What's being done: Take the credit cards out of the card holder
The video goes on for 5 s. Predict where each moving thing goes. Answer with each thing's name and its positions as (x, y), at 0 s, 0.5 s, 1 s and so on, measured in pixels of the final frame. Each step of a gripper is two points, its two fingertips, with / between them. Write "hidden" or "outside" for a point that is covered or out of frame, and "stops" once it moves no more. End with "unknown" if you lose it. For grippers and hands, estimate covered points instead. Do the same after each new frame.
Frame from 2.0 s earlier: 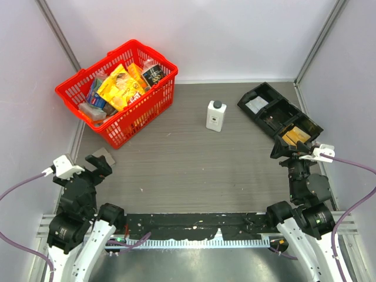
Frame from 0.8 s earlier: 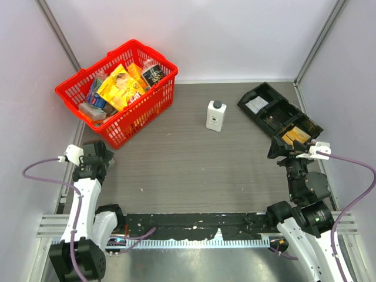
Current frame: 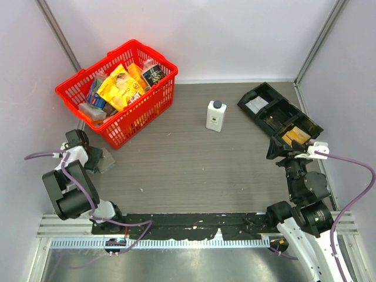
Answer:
grey card holder: (104, 160) (110, 159) (157, 175) (171, 173) (178, 172) stops
robot's left gripper: (96, 169)/(100, 158) (106, 164)/(106, 164) (151, 175)/(151, 175) (166, 176)/(172, 172) (163, 169)/(169, 165) (168, 176)/(170, 175) (171, 178)/(173, 177) (165, 173)/(170, 170) (167, 176)/(170, 174) (166, 177)/(172, 173) (169, 174)/(174, 170)
robot's right gripper: (272, 137)/(292, 139) (272, 137)/(292, 139) (268, 137)/(288, 138) (240, 137)/(258, 134) (207, 168)/(221, 164) (182, 167)/(191, 165) (179, 169)/(187, 167) (180, 170)/(188, 167) (177, 165)/(185, 162) (181, 169)/(187, 167) (182, 169)/(186, 167)

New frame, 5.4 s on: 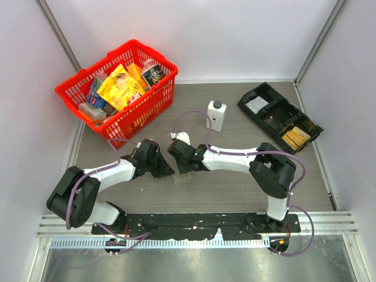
grey card holder: (180, 172) (180, 172) (180, 172) (180, 172) (180, 172) (183, 171) (188, 173) stops
robot's left gripper: (172, 173)/(173, 172) (172, 172)/(173, 172) (171, 172)/(172, 172) (172, 172)/(172, 172) (171, 172)/(172, 172) (170, 172)/(171, 171) (164, 167)/(180, 164) (172, 169)/(191, 171) (177, 171)/(197, 176) (180, 172)/(200, 177) (182, 172)/(201, 178)
robot's right gripper: (182, 169)/(186, 167) (194, 167)/(194, 167) (180, 170)/(191, 166) (179, 170)/(186, 167) (186, 166)/(186, 166) (193, 165)/(193, 165) (198, 168)/(200, 167) (204, 167)/(207, 167) (211, 176)/(214, 176) (210, 174)/(213, 175) (207, 174)/(209, 175)

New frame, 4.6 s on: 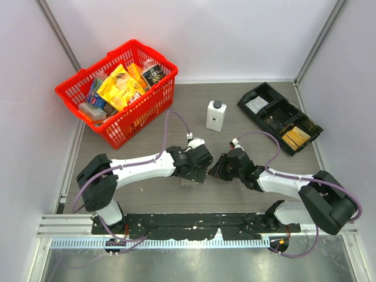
grey card holder: (190, 173) (187, 173) (186, 173) (184, 173) (181, 172) stops
robot's left gripper: (180, 172)/(199, 178) (183, 172)/(202, 178) (181, 172)/(199, 178) (183, 174)/(192, 177) (187, 174)/(188, 175) (181, 167)/(184, 168) (178, 167)/(186, 168) (175, 170)/(193, 175) (174, 168)/(191, 174) (175, 169)/(187, 174) (170, 162)/(178, 163)
robot's right gripper: (209, 173)/(211, 174) (208, 174)/(209, 175) (207, 175)/(208, 175) (207, 175)/(207, 175) (203, 173)/(207, 175) (190, 163)/(198, 167) (195, 173)/(197, 174) (196, 176)/(196, 176) (195, 177)/(195, 177) (196, 177)/(197, 177) (199, 176)/(199, 176)

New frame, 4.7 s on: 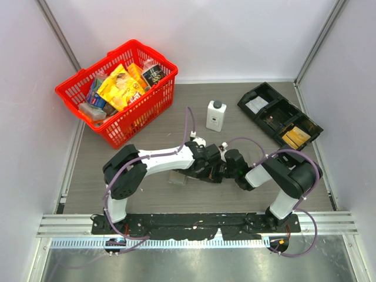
grey card holder: (179, 173) (180, 173) (183, 173) (189, 174) (189, 175) (192, 175) (193, 175) (188, 176) stops
robot's left gripper: (175, 168)/(185, 171) (166, 163)/(171, 164) (169, 172)/(172, 172) (175, 172)/(177, 172) (168, 175)/(175, 173) (185, 155)/(196, 152) (185, 171)/(190, 170) (177, 179)/(180, 178) stops
robot's right gripper: (197, 177)/(197, 177) (201, 175)/(202, 175) (206, 168)/(212, 169) (194, 158)/(199, 158) (199, 174)/(202, 174) (200, 174)/(204, 174) (201, 174)/(204, 174) (201, 174)/(204, 174) (195, 166)/(198, 166) (195, 168)/(199, 169) (198, 172)/(202, 172)

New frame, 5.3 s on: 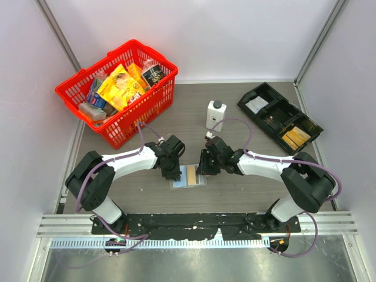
orange credit card: (193, 175) (191, 174) hidden hidden (178, 177) (176, 178) (176, 178) (176, 178) (184, 176) (191, 162) (195, 151)
robot's left gripper: (176, 179)/(179, 179) (176, 179)/(179, 179) (173, 176)/(176, 175) (160, 172)/(163, 170) (169, 166)/(172, 165) (171, 179)/(171, 179) (169, 181)/(169, 181) (169, 181)/(169, 181) (170, 181)/(170, 181) (168, 169)/(177, 164) (179, 150)/(189, 145)
robot's right gripper: (197, 173)/(201, 173) (193, 171)/(196, 171) (181, 172)/(185, 172) (167, 178)/(173, 177) (176, 168)/(182, 168) (181, 175)/(186, 175) (179, 175)/(183, 176) (180, 177)/(181, 177) (188, 173)/(188, 173) (197, 162)/(197, 162) (201, 151)/(201, 151)

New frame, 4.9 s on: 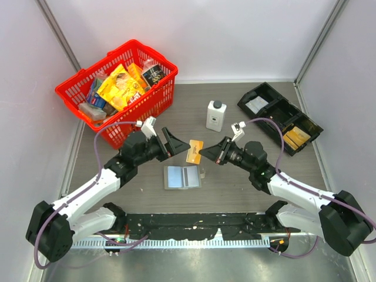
orange credit card: (194, 152) (196, 146) (197, 143) (198, 136) (197, 143) (197, 154) (198, 157) (201, 152) (217, 142) (262, 135) (295, 134)
robot's left gripper: (178, 151)/(189, 145) (186, 147)/(193, 144) (192, 147)/(196, 145) (196, 144)/(196, 144) (195, 146)/(195, 146) (192, 158)/(192, 158) (192, 160)/(192, 160) (193, 160)/(193, 162) (173, 133)/(184, 144) (157, 131)/(176, 139) (139, 128)/(162, 132)
robot's right gripper: (200, 152)/(200, 152) (202, 145)/(202, 145) (202, 143)/(202, 143) (202, 142)/(204, 142) (208, 142)/(217, 131) (207, 156)/(211, 142) (204, 157)/(206, 146) (204, 154)/(204, 154) (220, 139)/(220, 139) (275, 132)/(275, 132) (299, 132)/(300, 133)

